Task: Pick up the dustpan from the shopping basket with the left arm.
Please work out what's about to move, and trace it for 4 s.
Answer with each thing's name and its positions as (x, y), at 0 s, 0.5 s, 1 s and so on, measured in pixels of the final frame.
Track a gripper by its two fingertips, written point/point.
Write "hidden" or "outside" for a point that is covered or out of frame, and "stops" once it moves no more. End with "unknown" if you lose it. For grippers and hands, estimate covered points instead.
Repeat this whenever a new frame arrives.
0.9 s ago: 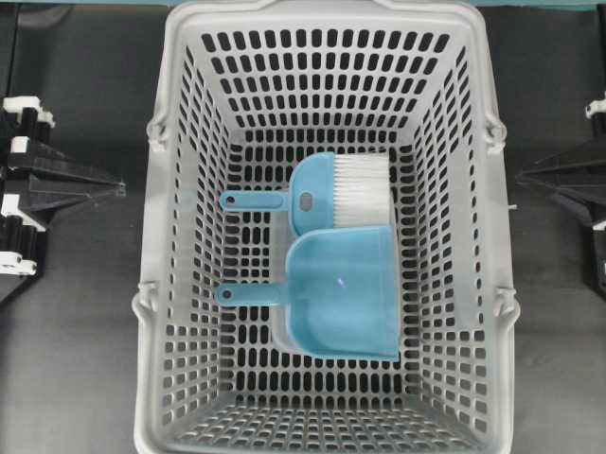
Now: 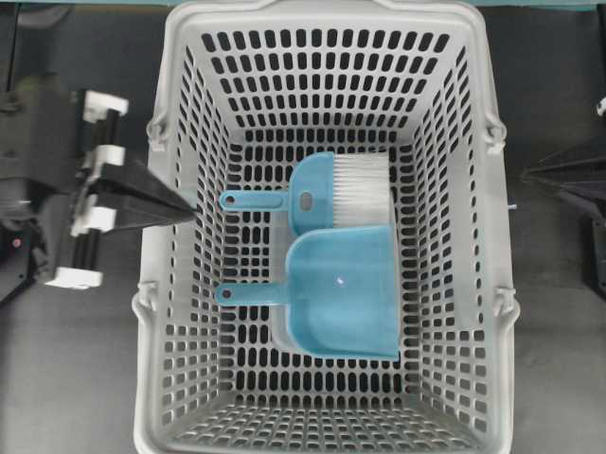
blue plastic dustpan: (327, 293) (327, 293) (327, 293) (327, 293) (325, 295) (333, 265) (340, 236) (334, 226) (332, 218)
robot's left gripper: (204, 213)/(203, 221) (239, 231)/(238, 239) (259, 222)/(252, 297) (263, 253)/(256, 319) (263, 278)/(260, 303) (271, 261)/(269, 289) (267, 217)/(265, 249) (263, 207)/(260, 240) (263, 204)/(259, 237)
robot's right gripper: (557, 178)/(556, 163) (555, 190)/(554, 171) (558, 226)/(552, 139) (556, 226)/(550, 139) (555, 228)/(549, 141) (556, 228)/(550, 142) (572, 226)/(564, 138) (577, 226)/(569, 138) (578, 225)/(570, 138)

